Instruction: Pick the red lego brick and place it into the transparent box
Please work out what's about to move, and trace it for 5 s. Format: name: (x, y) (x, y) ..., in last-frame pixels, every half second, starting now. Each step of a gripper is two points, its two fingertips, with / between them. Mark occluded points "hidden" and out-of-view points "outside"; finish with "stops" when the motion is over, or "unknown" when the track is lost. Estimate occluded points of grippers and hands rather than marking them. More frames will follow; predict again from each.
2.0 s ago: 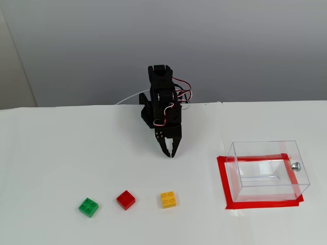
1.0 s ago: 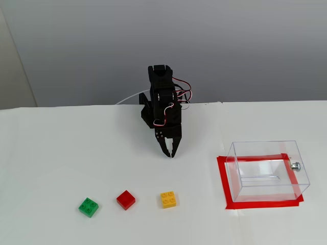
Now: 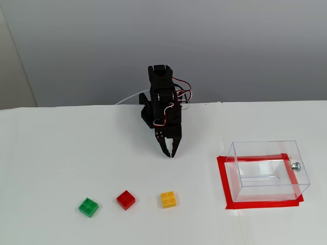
gripper: (170, 158)/(170, 158) (170, 158)/(170, 158) (170, 158)/(170, 158) (164, 159)/(164, 159) (155, 161)/(155, 161) (147, 171)/(146, 171) (124, 185)/(124, 185) (128, 189)/(128, 189) (130, 192)/(118, 195) (130, 192)/(110, 198) (135, 192)/(116, 199)

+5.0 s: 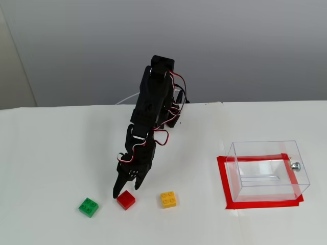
gripper: (135, 192)/(116, 199) (135, 194)/(115, 202) (134, 198)/(114, 205) (133, 201)/(113, 209) (133, 202)/(113, 209) (133, 199)/(114, 207) (133, 199)/(113, 205) (133, 199)/(120, 203) (132, 199)/(119, 203) (131, 199)/(120, 202) (128, 199)/(117, 200)

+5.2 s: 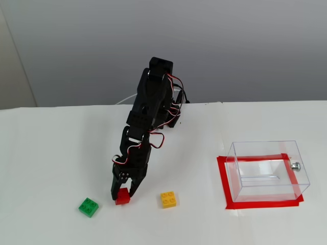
red lego brick: (122, 196) (123, 191) (153, 178) (187, 166) (218, 158) (242, 158) (266, 157) (269, 154) (270, 152) (269, 160) (276, 183)
gripper: (129, 199)/(117, 200) (130, 196)/(117, 195) (160, 183)/(148, 183) (193, 168)/(181, 171) (227, 155)/(218, 161) (252, 139)/(248, 146) (270, 150)/(267, 159) (276, 145)/(274, 154) (273, 145)/(270, 153) (269, 147)/(266, 157) (269, 147)/(265, 161)

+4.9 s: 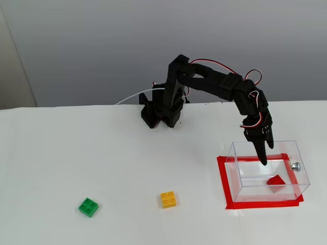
gripper: (269, 147)/(265, 161) (267, 150)/(267, 151) (247, 149)/(247, 149) (203, 139)/(203, 139) (175, 139)/(175, 139) (173, 151)/(173, 151) (168, 163)/(168, 163) (167, 158)/(167, 158) stops

